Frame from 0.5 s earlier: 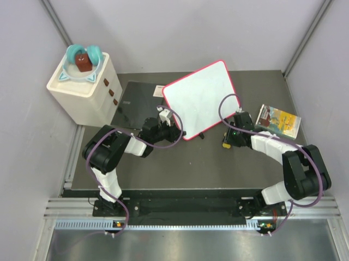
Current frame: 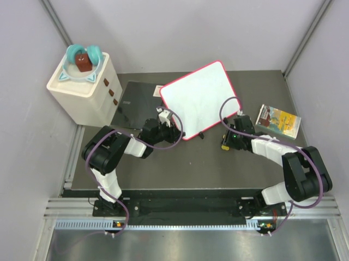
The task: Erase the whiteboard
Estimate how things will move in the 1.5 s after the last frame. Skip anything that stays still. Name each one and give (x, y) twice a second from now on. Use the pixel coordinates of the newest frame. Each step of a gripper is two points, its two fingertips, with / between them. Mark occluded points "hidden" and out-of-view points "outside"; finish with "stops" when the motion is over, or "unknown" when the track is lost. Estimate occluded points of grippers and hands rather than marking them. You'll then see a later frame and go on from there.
robot's left gripper: (181, 132)/(184, 134) (177, 135)/(183, 138) (170, 137)/(182, 143) (159, 135)/(173, 138)
robot's right gripper: (222, 143)/(227, 145) (219, 141)/(229, 144) (218, 140)/(228, 143) (222, 137)/(238, 141)

